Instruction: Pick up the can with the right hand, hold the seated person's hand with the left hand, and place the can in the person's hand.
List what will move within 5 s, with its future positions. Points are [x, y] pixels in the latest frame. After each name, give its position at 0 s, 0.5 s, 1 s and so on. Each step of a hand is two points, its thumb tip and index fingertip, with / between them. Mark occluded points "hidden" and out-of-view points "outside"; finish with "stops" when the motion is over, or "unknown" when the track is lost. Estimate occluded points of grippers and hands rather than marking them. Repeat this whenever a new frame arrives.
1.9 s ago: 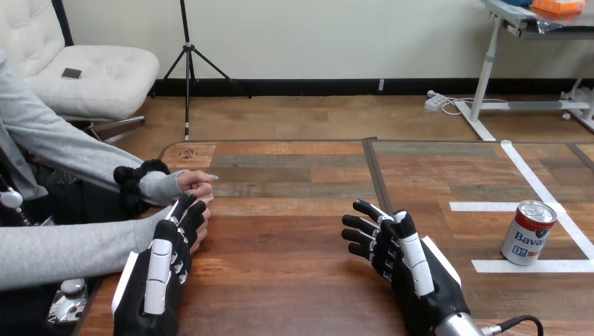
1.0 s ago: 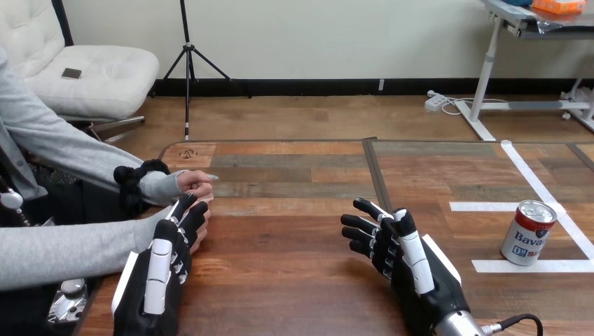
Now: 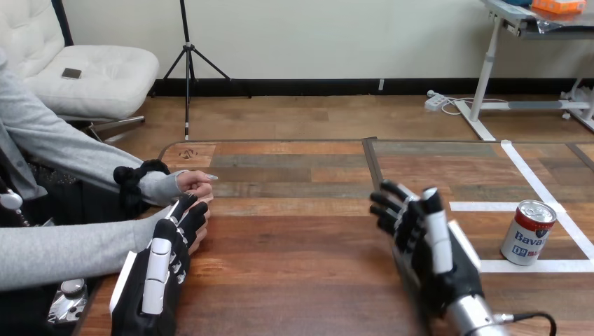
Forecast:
right robot hand: [430, 190]/[381, 185] [458, 160]/[404, 148] [491, 125]/[431, 110] [529, 97]/[470, 82] [558, 81]/[500, 67] [573, 77]/[517, 68] [586, 85]/[536, 77] [593, 101]/[561, 92] [593, 123]/[568, 118] [593, 140]/[566, 139] [593, 148]/[565, 148]
human hand (farther from camera) on the right: [217, 177]/[209, 187] [217, 178]/[209, 187] [217, 178]/[210, 187] [219, 176]/[211, 185] [226, 172]/[219, 182] [233, 171]/[226, 180] [234, 172]/[227, 181] [231, 174]/[225, 183] stops
human hand (nearer to camera) on the left: [212, 198]/[209, 213] [212, 198]/[209, 213] [212, 198]/[209, 212] [216, 195]/[211, 209] [221, 193]/[217, 206] stops

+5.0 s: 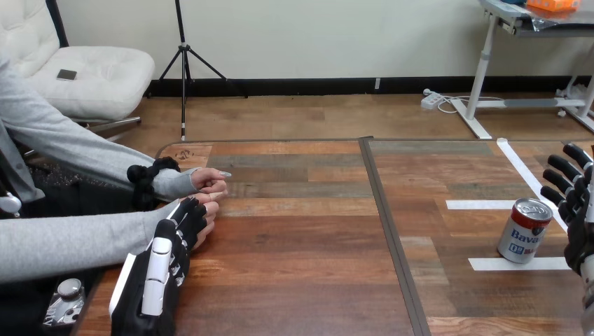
white and red drink can: [527, 232] [527, 232] [527, 232] [523, 231] [516, 229] [508, 227] [505, 226] stops
right robot hand: [593, 148]/[565, 148] [593, 150]/[561, 155] [589, 150]/[557, 162] [577, 153]/[550, 166] [561, 156]/[539, 168] [544, 158]/[527, 171] [525, 162]/[518, 172] [501, 172]/[516, 173] [485, 185]/[515, 175] [474, 196]/[514, 176] [468, 201]/[512, 177]

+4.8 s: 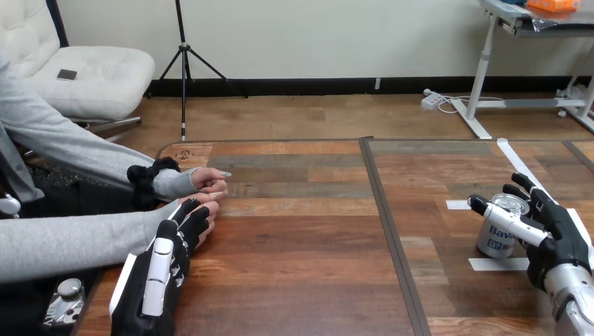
right robot hand: [470, 200]/[513, 176] [465, 204]/[511, 178] [463, 208]/[508, 180] [463, 211]/[506, 182] [465, 214]/[504, 187] [469, 217]/[502, 194] [472, 219]/[502, 200] [473, 218]/[501, 205] [474, 218]/[497, 208] [473, 217]/[494, 208] [469, 213]/[491, 203]

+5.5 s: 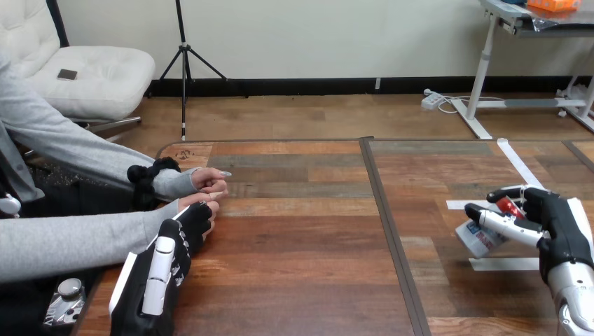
white and red drink can: [490, 226] [484, 221] [473, 225] [469, 231] [469, 237] [471, 239] [475, 253] [489, 273] [499, 286] [503, 290] [503, 290]
left robot hand: [172, 221]/[204, 202] [172, 219]/[205, 201] [171, 219]/[206, 201] [171, 219]/[206, 201] [170, 220]/[206, 202] [169, 223]/[206, 205] [169, 225]/[205, 208] [177, 227]/[212, 211] [185, 224]/[213, 208] [192, 218]/[214, 202] [198, 219]/[218, 202]
right robot hand: [466, 209]/[487, 198] [459, 204]/[480, 192] [445, 210]/[466, 194] [435, 222]/[456, 201] [433, 232]/[451, 207] [436, 236]/[452, 208] [436, 233]/[449, 204] [433, 224]/[447, 193] [434, 216]/[447, 185] [433, 213]/[446, 181] [435, 207]/[447, 170]

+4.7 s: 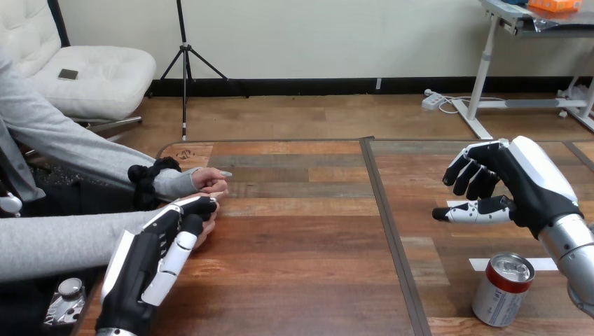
right robot hand: [432, 213]/[445, 181] [437, 202]/[448, 163] [432, 202]/[444, 147] [431, 198]/[447, 137] [444, 199]/[454, 146] [455, 202]/[462, 155] [463, 216]/[473, 163] [471, 230]/[484, 171] [476, 247]/[494, 181] [476, 266]/[499, 194] [478, 279]/[503, 205]

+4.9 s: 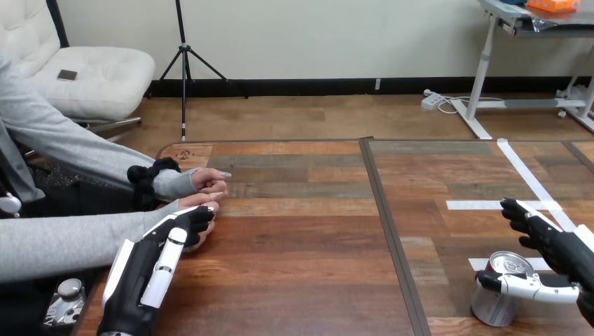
white and red drink can: [503, 290] [503, 290] [503, 290] [503, 290] [503, 288] [503, 287] [505, 285] [508, 281] stops
right robot hand: [477, 277]/[502, 203] [481, 291]/[505, 213] [483, 298]/[507, 221] [485, 307]/[504, 227] [487, 306]/[503, 234] [488, 305]/[502, 241] [490, 302]/[507, 245] [494, 298]/[514, 247] [495, 296]/[519, 249] stops

